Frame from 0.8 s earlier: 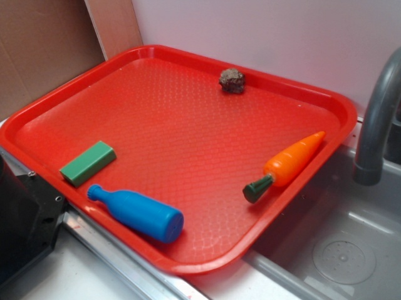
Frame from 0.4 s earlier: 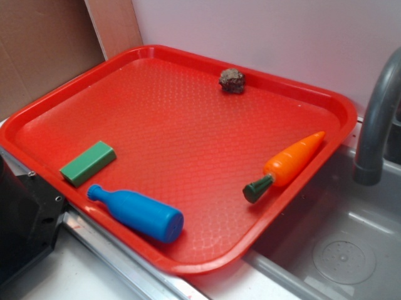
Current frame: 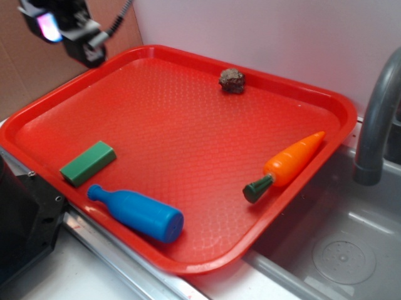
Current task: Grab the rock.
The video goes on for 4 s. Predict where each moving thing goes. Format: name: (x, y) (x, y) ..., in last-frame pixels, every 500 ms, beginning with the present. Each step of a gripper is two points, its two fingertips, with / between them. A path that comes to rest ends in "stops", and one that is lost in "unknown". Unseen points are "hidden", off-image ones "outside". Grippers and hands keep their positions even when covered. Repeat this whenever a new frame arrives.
brown rock: (232, 81) (232, 81) (232, 81) (232, 81) (232, 81) (225, 76) (192, 52) (158, 29) (125, 5)
robot's right gripper: (65, 46)/(97, 64) (147, 78)/(177, 93) (164, 72)/(195, 86) (178, 90)/(209, 106) (209, 84)/(237, 101) (222, 81)/(250, 96) (222, 87)/(240, 97) (170, 57)/(191, 61) (132, 9)/(153, 11)

